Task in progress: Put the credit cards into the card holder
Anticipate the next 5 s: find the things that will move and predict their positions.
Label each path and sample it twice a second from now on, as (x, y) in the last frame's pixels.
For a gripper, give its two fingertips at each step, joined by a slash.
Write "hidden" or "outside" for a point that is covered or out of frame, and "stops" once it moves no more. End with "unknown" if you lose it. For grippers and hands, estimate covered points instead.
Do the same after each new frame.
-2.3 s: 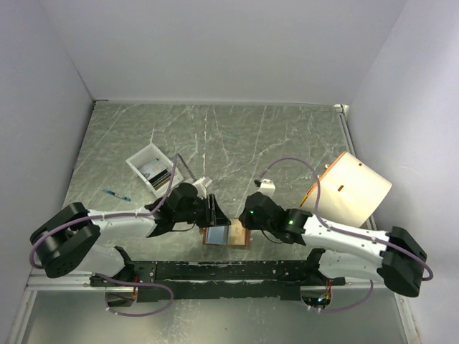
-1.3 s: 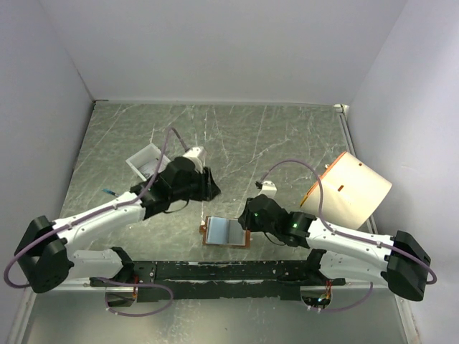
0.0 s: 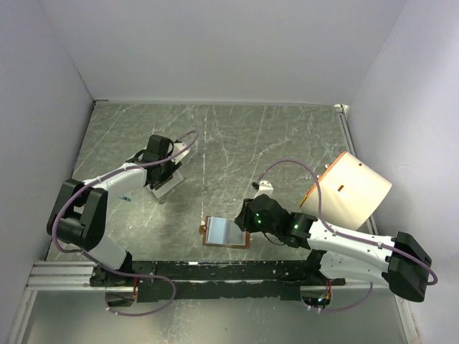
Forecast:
robot's left gripper: (154, 164)/(163, 173) (154, 166)/(162, 174) (158, 168)/(163, 174) (160, 170)/(162, 172) (159, 166)/(159, 166) (158, 165)/(158, 165) (160, 168)/(160, 168) stops

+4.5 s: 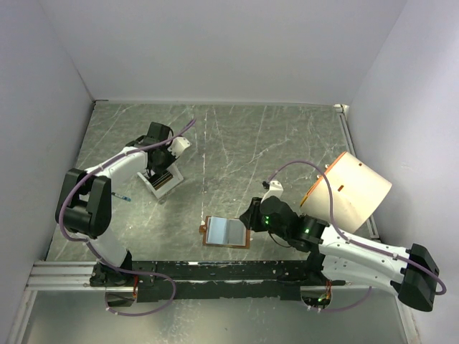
white card tray: (154, 170) (154, 170) (154, 170) (154, 170) (154, 170) (154, 170) (154, 170) (154, 170) (152, 171) (146, 174) (146, 175)
robot's left gripper: (162, 169)/(162, 169) (161, 169)/(161, 169) (161, 170)/(161, 170) (161, 171)/(161, 171) (162, 171)/(162, 171) (163, 171)/(163, 171) (163, 171)/(163, 171) (162, 171)/(162, 171) (153, 166)/(153, 166) (148, 170)/(148, 170) (153, 175)/(153, 175)

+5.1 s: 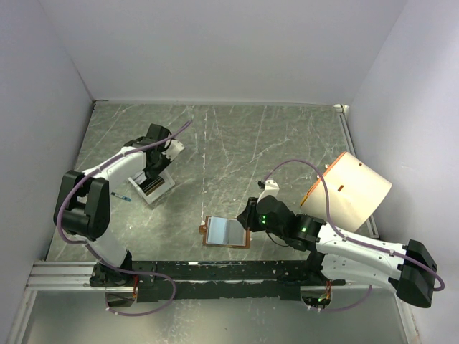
black credit card: hidden hidden hidden hidden hidden hidden hidden (146, 172) (151, 161) (168, 169) (188, 183)
robot's left gripper: (153, 175)/(153, 175) (154, 176)/(154, 176) (155, 177)/(155, 177) (156, 178)/(156, 178) (156, 178)/(156, 178) (155, 178)/(155, 178) (155, 176)/(155, 176) (151, 169)/(151, 169) (149, 154)/(149, 154) (179, 167)/(179, 167) (188, 182)/(188, 182)
robot's right gripper: (238, 217)/(243, 217) (238, 217)/(243, 216) (238, 217)/(243, 216) (238, 217)/(243, 217) (238, 217)/(243, 217) (238, 218)/(243, 217) (238, 218)/(243, 217) (238, 218)/(243, 218) (226, 211)/(231, 210) (197, 200)/(201, 198) (198, 191)/(203, 190)

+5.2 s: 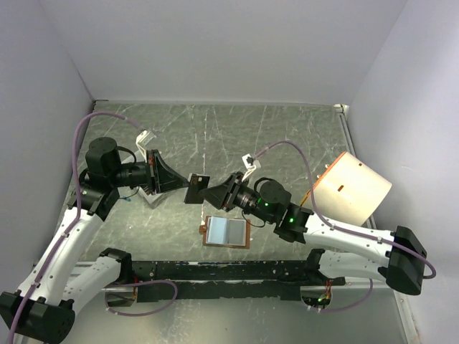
black credit card: (196, 188) (212, 193) (228, 198) (239, 205) (243, 218) (245, 227) (246, 227) (246, 228) (247, 228) (247, 228) (250, 229)
grey card with black stripe: hidden hidden hidden (202, 207) (214, 222) (223, 232) (224, 233) (225, 231) (226, 229) (229, 230) (231, 231)
robot's left gripper: (188, 183)/(188, 183) (189, 182)/(189, 182) (189, 181)/(189, 181) (199, 206)/(199, 206) (215, 219)/(215, 219) (219, 226)/(219, 226) (219, 225)/(219, 225) (220, 225)/(220, 225) (220, 222)/(220, 222) (222, 225)/(222, 225) (222, 224)/(229, 223)
robot's right gripper: (200, 191)/(203, 190) (208, 193)/(208, 193) (224, 200)/(225, 199) (244, 210)/(245, 210) (245, 224)/(246, 224) (248, 229)/(249, 229) stops

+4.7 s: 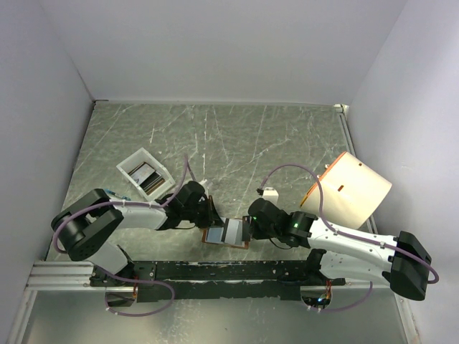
black credit card: (247, 229) (252, 229) (253, 232) (252, 233) (252, 233) (256, 230) (251, 226) (233, 220) (232, 225) (235, 229) (237, 229)
grey card with black stripe: (230, 231) (232, 231) (232, 231) (232, 232) (235, 232) (237, 233) (237, 234) (237, 234) (237, 234) (240, 234) (242, 234)
robot's left gripper: (224, 225)/(224, 225) (220, 222)/(228, 221) (220, 225)/(228, 223) (224, 227)/(232, 226) (228, 229)/(236, 228) (229, 229)/(237, 228) (217, 219)/(225, 218) (203, 224)/(209, 223) (201, 227)/(207, 226) stops
robot's right gripper: (249, 230)/(250, 230) (254, 231)/(255, 231) (256, 234)/(257, 234) (253, 234)/(253, 234) (252, 233)/(253, 234) (257, 231)/(258, 231) (256, 225)/(257, 225) (236, 220)/(237, 220) (234, 224)/(235, 225) (236, 228)/(237, 228) (239, 228)/(240, 228)

